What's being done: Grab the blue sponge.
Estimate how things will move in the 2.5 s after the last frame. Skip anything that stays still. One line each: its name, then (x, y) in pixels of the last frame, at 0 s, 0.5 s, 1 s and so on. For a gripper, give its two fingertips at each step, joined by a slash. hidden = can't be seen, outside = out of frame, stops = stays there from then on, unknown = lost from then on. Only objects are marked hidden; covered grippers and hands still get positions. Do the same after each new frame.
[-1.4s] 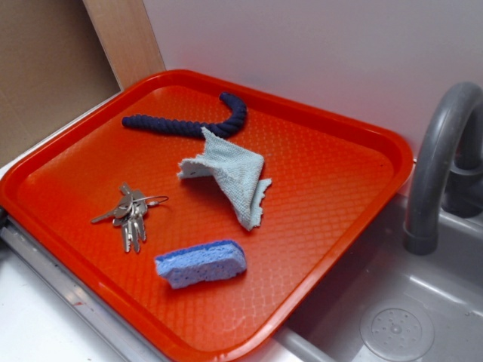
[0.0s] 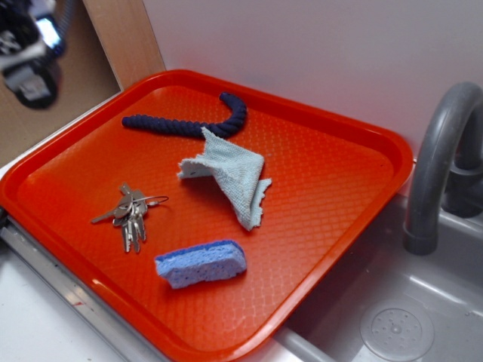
blue sponge: (201, 264) (201, 264) (201, 264) (201, 264) (202, 264) (184, 243)
robot's right gripper: (62, 59)/(58, 93) (132, 136)/(127, 181) (159, 203)/(151, 255) (166, 245)/(158, 298) (170, 255)/(166, 302) (146, 215)/(148, 239)

